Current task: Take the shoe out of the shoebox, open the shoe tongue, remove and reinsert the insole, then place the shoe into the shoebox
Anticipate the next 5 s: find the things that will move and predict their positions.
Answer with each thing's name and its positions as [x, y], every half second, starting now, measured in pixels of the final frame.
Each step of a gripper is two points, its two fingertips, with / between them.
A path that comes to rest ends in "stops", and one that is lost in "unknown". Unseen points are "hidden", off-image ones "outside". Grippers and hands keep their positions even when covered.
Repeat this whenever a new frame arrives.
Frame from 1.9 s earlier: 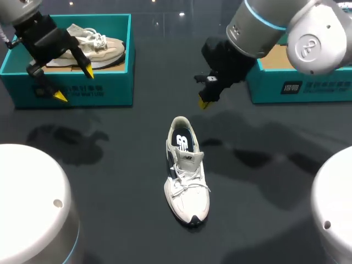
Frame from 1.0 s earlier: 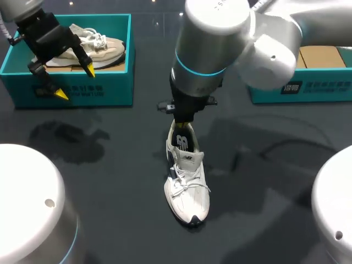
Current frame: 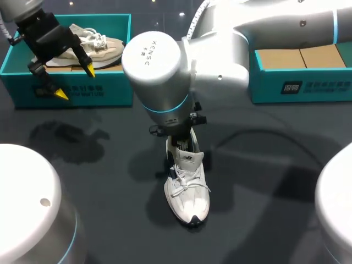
robot's right gripper: [183, 140]/[183, 140] [186, 150]/[186, 150] [190, 147]/[190, 147] [185, 152]/[185, 152] [178, 142]/[178, 142] [180, 150]/[180, 150] [179, 148]/[179, 148] [184, 142]/[184, 142] [184, 148]/[184, 148] [173, 156]/[192, 152] [167, 157]/[197, 153]

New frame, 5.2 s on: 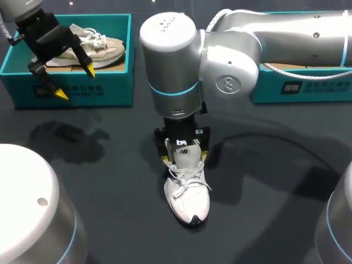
robot's right gripper: [169, 160]/[199, 156] [170, 162]/[202, 159] [172, 169]/[205, 167] [175, 180]/[209, 178] [182, 175]/[196, 174] [178, 160]/[191, 159] [181, 155]/[192, 153] [180, 151]/[191, 148] [176, 143]/[188, 138] [168, 137]/[187, 115] [173, 138]/[178, 110]

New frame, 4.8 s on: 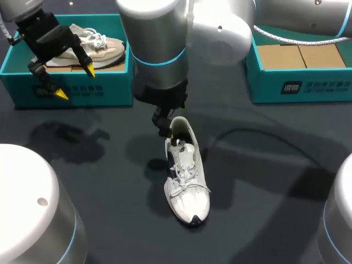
white sneaker with navy trim: [187, 172] [187, 172] [187, 172] [187, 172] [187, 172] [191, 167] [198, 157] [212, 142] [237, 119] [263, 95] [282, 73]
robot's right gripper: [169, 137]/[180, 110] [179, 133]/[177, 106] [183, 133]/[180, 109] [181, 138]/[178, 115] [179, 140]/[176, 121] [178, 133]/[177, 129] [185, 123]/[185, 118] [206, 96]/[205, 91] [213, 86]/[212, 81] [249, 53]/[247, 48] [275, 26]/[274, 21]

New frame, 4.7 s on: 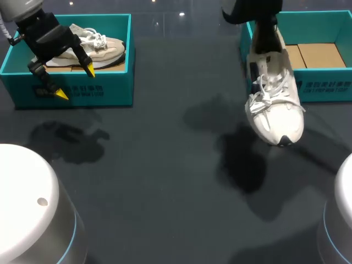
white sneaker with navy trim: [273, 85] [288, 64] [303, 43] [314, 26] [320, 15] [335, 9] [326, 14] [325, 22] [323, 26] [318, 13] [316, 18]
robot's right gripper: [264, 41]/[262, 35] [277, 25]/[275, 20] [284, 10]/[283, 5] outside outside outside outside outside outside outside outside

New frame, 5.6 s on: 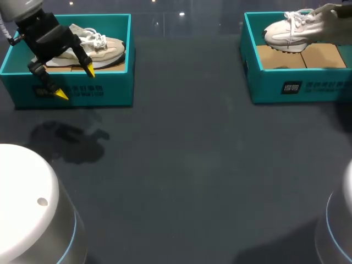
white sneaker with navy trim: [316, 26] [313, 37] [312, 45] [312, 53] [312, 63] [309, 70] [311, 73] [313, 73] [313, 73] [314, 74] [311, 76]
robot's right gripper: outside outside outside outside outside [349, 66]/outside outside [351, 74]/outside outside [351, 71]/outside [348, 74]/outside

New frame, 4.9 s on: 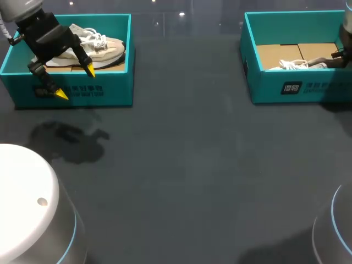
robot's left gripper: [90, 78]/[67, 98] [90, 78]/[67, 98] [90, 78]/[67, 98] [90, 78]/[67, 98] [90, 78]/[67, 98] [90, 78]/[67, 98] [90, 78]/[67, 98] [83, 74]/[58, 92] [76, 64]/[48, 76] [54, 53]/[24, 58] [51, 44]/[21, 43]
robot's right gripper: [348, 74]/outside [344, 74]/outside [336, 69]/outside [334, 54]/outside [323, 57]/outside [313, 76]/[345, 72] [315, 100]/[348, 94] [317, 102]/[350, 97] stops

